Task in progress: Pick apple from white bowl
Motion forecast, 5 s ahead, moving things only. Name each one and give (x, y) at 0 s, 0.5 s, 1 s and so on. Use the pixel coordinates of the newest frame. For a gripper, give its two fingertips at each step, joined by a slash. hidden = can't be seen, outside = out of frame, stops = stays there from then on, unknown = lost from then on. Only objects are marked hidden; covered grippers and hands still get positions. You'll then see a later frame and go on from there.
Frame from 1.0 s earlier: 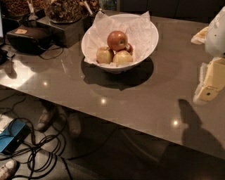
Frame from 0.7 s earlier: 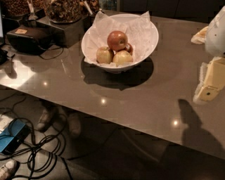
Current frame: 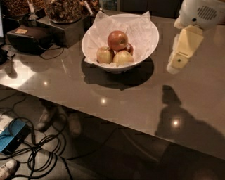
robot gripper: (172, 71)/(175, 26) (156, 61)/(162, 17) (147, 56)/(155, 15) (133, 43)/(146, 8) (123, 39)/(140, 9) (115, 38)/(136, 15) (107, 38)/(132, 20) (105, 40)/(129, 26) (104, 42)/(129, 28) (105, 47)/(129, 33) (107, 49)/(127, 35)

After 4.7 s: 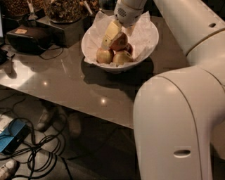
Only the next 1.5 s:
red apple: (118, 41) (118, 41) (117, 41) (116, 35)
robot gripper: (105, 48)/(129, 34) (108, 49)/(126, 35) (109, 49)/(126, 35) (108, 43)/(124, 29)

